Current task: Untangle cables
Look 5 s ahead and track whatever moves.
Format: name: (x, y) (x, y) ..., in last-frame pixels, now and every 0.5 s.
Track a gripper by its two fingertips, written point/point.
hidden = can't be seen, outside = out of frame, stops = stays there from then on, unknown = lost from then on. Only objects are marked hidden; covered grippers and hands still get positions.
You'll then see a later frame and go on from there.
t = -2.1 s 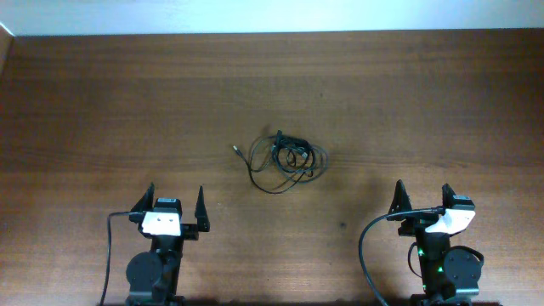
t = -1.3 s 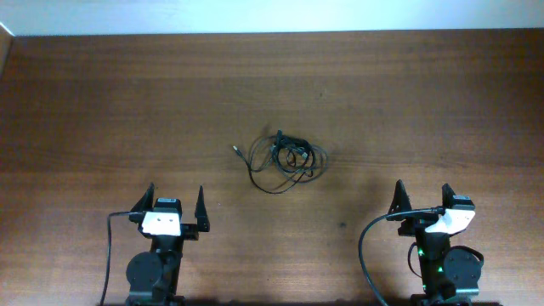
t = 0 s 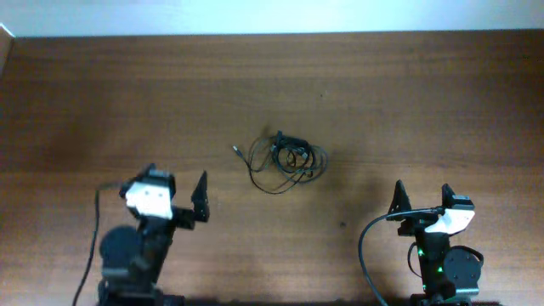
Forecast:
tangled black cables: (288, 159) (288, 159) (288, 159) (288, 159) (288, 159) (288, 159) (288, 159) (288, 159) (292, 166) (288, 169) (274, 179)
robot's left gripper: (155, 165)/(204, 173) (167, 157)/(213, 168) (171, 148)/(214, 152) (184, 146)/(224, 148) (185, 161)/(224, 158) (171, 180)/(211, 166) (192, 169)/(233, 155) (244, 179)/(284, 170) (282, 167)/(282, 167) (278, 176)/(278, 176) (262, 171)/(262, 171)

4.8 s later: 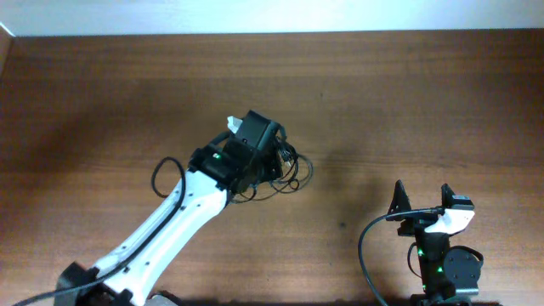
tangled black cables: (275, 170) (272, 192) (311, 181) (340, 172) (331, 174) (322, 177) (315, 177) (310, 174) (316, 167) (285, 161) (265, 156)
robot's left gripper: (267, 165)/(267, 165) (266, 187)/(266, 187) (298, 173)/(298, 173) (338, 166)/(338, 166) (306, 154)/(306, 154) (320, 168)/(320, 168) (312, 164)/(312, 164) (310, 163)/(310, 163) (284, 157)/(284, 157) (230, 168)/(255, 144) (257, 194)/(262, 177)
robot's right gripper: (399, 182)/(442, 185) (380, 187)/(412, 185) (352, 191)/(356, 204) (335, 209)/(338, 214) (354, 197)/(380, 206) (324, 166)/(342, 166) (330, 171)/(348, 170) (327, 170)/(342, 167) (341, 157)/(341, 157) (369, 184)/(389, 189) (357, 197)/(383, 209)

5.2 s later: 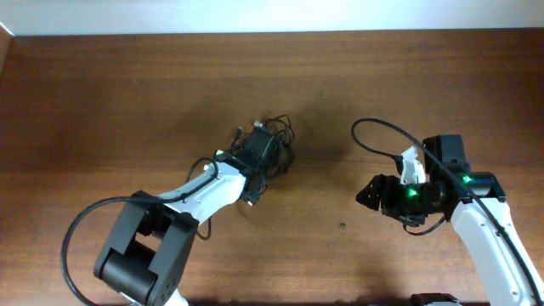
tangled black cables: (267, 155) (289, 171) (295, 165) (249, 178) (245, 164) (268, 156) (269, 156) (260, 168) (259, 170) (263, 178) (281, 189)
robot's left gripper: (256, 177)/(256, 177) (275, 142)/(275, 142) (283, 136)/(283, 136) (237, 185)/(259, 166) (228, 226)/(233, 219) (287, 176)/(287, 176) (269, 147)/(269, 147) (213, 180)/(241, 165) (231, 169)/(231, 169) (231, 188)/(231, 188) (265, 204)/(265, 204)
robot's right gripper: (358, 198)/(382, 209) (343, 193)/(368, 211) (314, 199)/(314, 199) (335, 211)/(339, 214) (329, 209)/(347, 220) (292, 191)/(307, 198) (328, 202)/(338, 208) (317, 194)/(350, 215) (318, 194)/(350, 215) (318, 194)/(350, 215) (311, 177)/(341, 196)

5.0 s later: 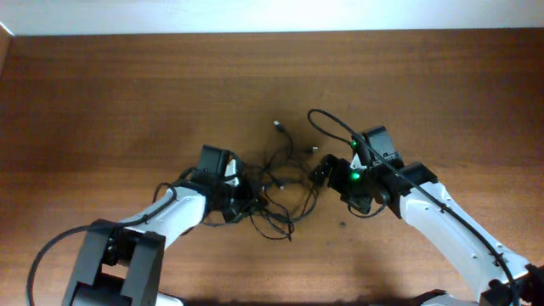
tangled black cables: (281, 189) (296, 187) (308, 186) (306, 187) (304, 188) (302, 187) (300, 187) (314, 187) (320, 186) (327, 185) (323, 183)
robot's left gripper: (265, 204)/(265, 204) (289, 197)/(289, 197) (303, 180)/(303, 180) (307, 174)/(307, 174) (285, 200)/(285, 200) (283, 200)/(283, 200) (278, 200)/(292, 169) (278, 170)/(284, 161) (297, 180)/(302, 166) (317, 171)/(319, 164) (296, 156)/(296, 156)
robot's right gripper: (311, 177)/(341, 196) (351, 230)/(389, 248) (315, 225)/(331, 241) (333, 204)/(333, 204) (316, 216)/(348, 228) (282, 233)/(303, 206) (271, 200)/(271, 200) (308, 164)/(308, 164) (310, 163)/(311, 163) (311, 163)/(311, 163) (327, 173)/(327, 173)

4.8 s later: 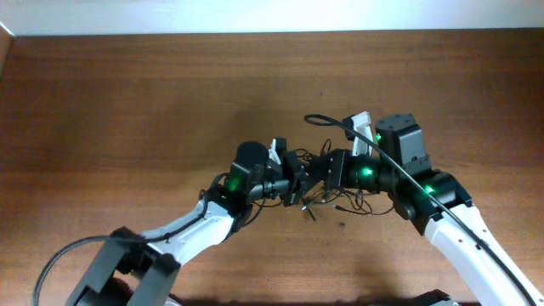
tangled black cables: (331, 184) (312, 180) (294, 175) (286, 170) (279, 172) (272, 179) (266, 184) (268, 184) (266, 184) (256, 184) (258, 198)
robot's left gripper: (327, 173)/(327, 173) (269, 145)/(269, 145) (273, 167)/(279, 151) (263, 138)/(263, 138) (242, 163)/(242, 163) (212, 230)/(238, 203) (239, 205)/(243, 199) (256, 200)/(259, 194) (237, 191)/(243, 182) (235, 186)/(235, 186) (247, 206)/(247, 206)
robot's right gripper: (312, 164)/(312, 164) (337, 173)/(338, 173) (307, 171)/(308, 171) (305, 189)/(324, 188) (329, 201)/(353, 203) (301, 193)/(328, 194) (305, 196)/(333, 197) (306, 196)/(334, 197) (306, 196)/(335, 197) (279, 220)/(303, 214) (275, 206)/(275, 206)

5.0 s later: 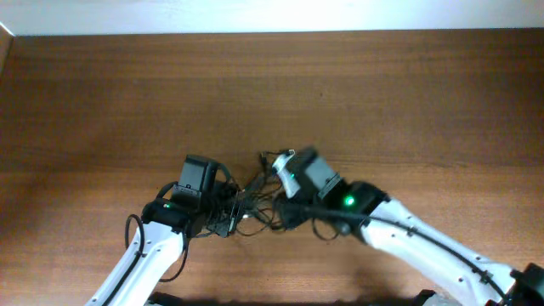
tangled black cables: (258, 198) (271, 187) (277, 185) (278, 189) (276, 188) (273, 181) (270, 169) (268, 157) (271, 163) (267, 181) (270, 195)
robot's left gripper: (247, 206)/(247, 206) (249, 146)/(249, 146) (242, 179)/(249, 169) (292, 228)/(297, 221) (294, 220)/(303, 203) (288, 215)/(295, 188) (245, 137)/(251, 124) (216, 181)/(232, 160) (209, 194)/(232, 164) stops
robot's right gripper: (275, 206)/(275, 206) (302, 169)/(302, 169) (299, 176)/(329, 172) (341, 173)/(380, 180) (342, 174)/(380, 181) (342, 176)/(381, 182) (334, 180)/(370, 188) (287, 177)/(317, 175) (308, 165)/(308, 165) (317, 160)/(317, 160) (300, 175)/(300, 175)

